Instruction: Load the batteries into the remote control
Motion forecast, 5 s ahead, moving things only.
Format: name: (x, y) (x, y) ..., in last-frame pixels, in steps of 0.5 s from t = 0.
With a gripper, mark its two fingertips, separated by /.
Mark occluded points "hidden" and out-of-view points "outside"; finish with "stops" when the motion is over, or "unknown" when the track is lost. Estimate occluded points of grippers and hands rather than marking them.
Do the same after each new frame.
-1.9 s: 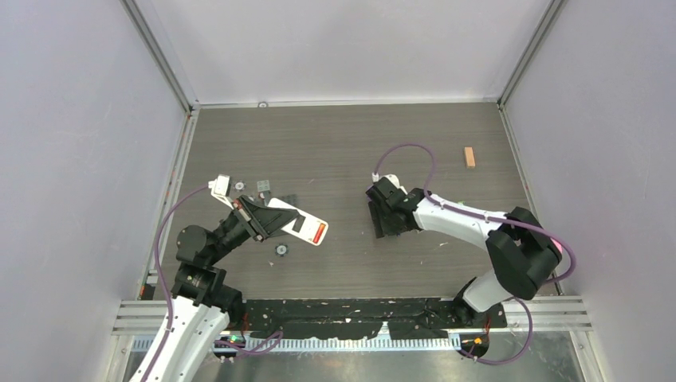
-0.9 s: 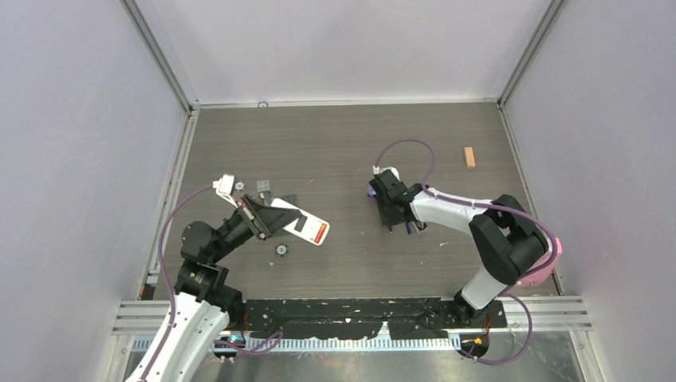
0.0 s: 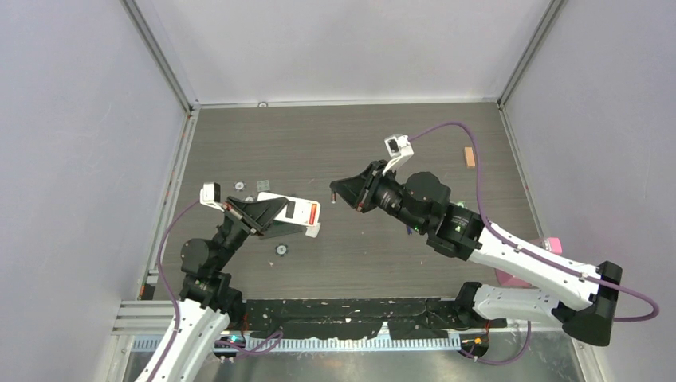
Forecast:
small dark battery: (334, 196) (306, 203) hidden hidden hidden hidden (305, 214) stops
robot's right gripper: (333, 182)/(336, 182) (304, 187)/(307, 186) (299, 192)/(303, 191) (302, 191)/(305, 190) (299, 192)/(310, 190) (304, 191)/(331, 184) (305, 197)/(325, 199) (298, 208)/(312, 213) (300, 200)/(310, 210) (302, 201)/(308, 208) (302, 202)/(305, 206)

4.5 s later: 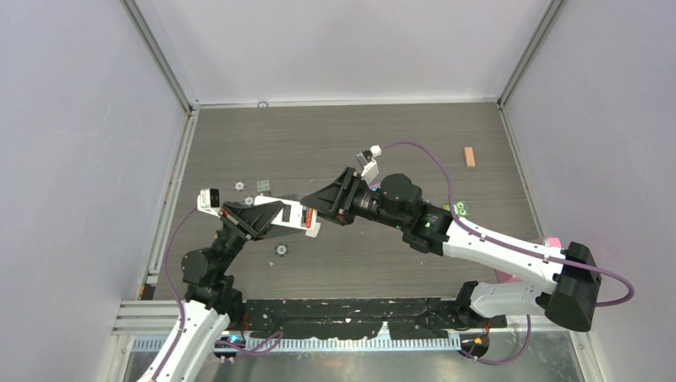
white remote control: (285, 212) (284, 211) (282, 209) (281, 209) (280, 210) (282, 215) (278, 225) (267, 226) (248, 223) (238, 213) (241, 207)
small dark battery: (304, 216) (303, 214) (301, 213) (301, 212) (301, 212) (302, 220) (298, 228) (287, 229) (269, 222) (259, 212) (263, 207)
robot's left gripper: (282, 200)/(280, 200) (280, 199)/(277, 199) (279, 197)/(276, 196) (281, 198)/(278, 196) (277, 196)/(274, 194) (279, 201)/(277, 200) (276, 214)/(277, 213) (263, 218)/(265, 217) (239, 212)/(241, 209) (233, 203)/(236, 201) (236, 197)/(239, 194)
robot's right gripper: (302, 201)/(308, 208) (302, 202)/(305, 206) (300, 200)/(304, 202) (303, 201)/(310, 199) (295, 208)/(315, 204) (302, 210)/(315, 210) (335, 209)/(355, 209) (329, 234)/(337, 229) (322, 239)/(323, 221) (317, 234)/(314, 219) (314, 233)/(313, 230)

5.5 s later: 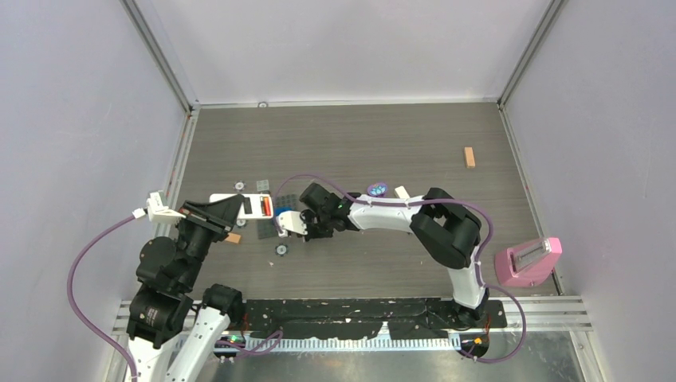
white remote control: (242, 207) (256, 207) (273, 209) (279, 207) stops
small dark battery: (263, 207) (277, 209) (293, 210) (299, 208) (299, 209) (299, 209) (299, 209) (300, 209) hidden hidden hidden
white battery cover: hidden hidden (313, 210) (306, 202) (301, 201) (299, 202) (298, 204) (300, 205) stops
robot's left gripper: (237, 197)/(239, 194) (246, 198)/(248, 196) (272, 200)/(273, 198) stops
robot's right gripper: (313, 233)/(312, 232) (313, 224)/(313, 223) (314, 208)/(314, 208) (306, 199)/(306, 200) (302, 195)/(302, 196) (298, 199)/(298, 200) (300, 200)/(300, 200) (303, 201)/(303, 202) (307, 202)/(307, 205) stops

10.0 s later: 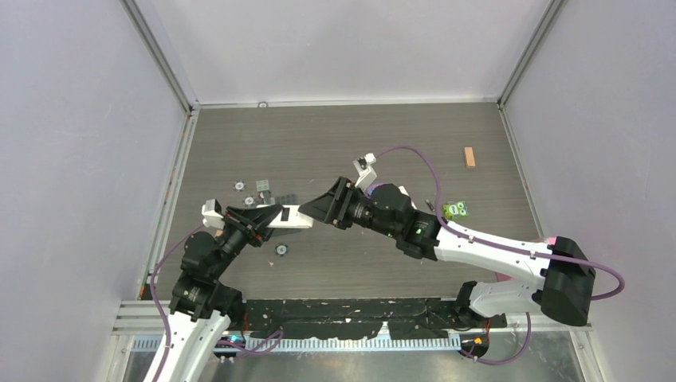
robot's right gripper: (300, 209)/(311, 213) (299, 216)/(304, 218) (297, 213)/(302, 216) (294, 213)/(303, 217) (297, 218)/(312, 215) (307, 229)/(322, 204) (305, 236)/(315, 205) (305, 235)/(314, 204) (305, 232)/(310, 211) (302, 231)/(309, 207) (301, 230)/(312, 202)

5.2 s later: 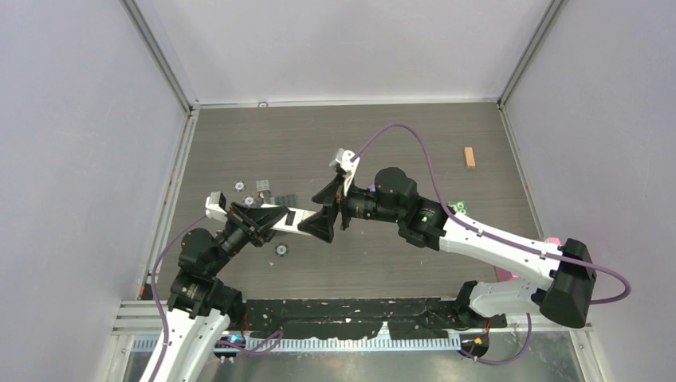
robot's right gripper: (299, 225)/(313, 198) (313, 205)/(332, 199) (310, 210)/(324, 211) (310, 219)/(317, 220) (313, 219)/(314, 220) (316, 218)/(317, 219) (313, 215)/(314, 216) (313, 209)/(313, 210) (308, 211)/(308, 212) stops

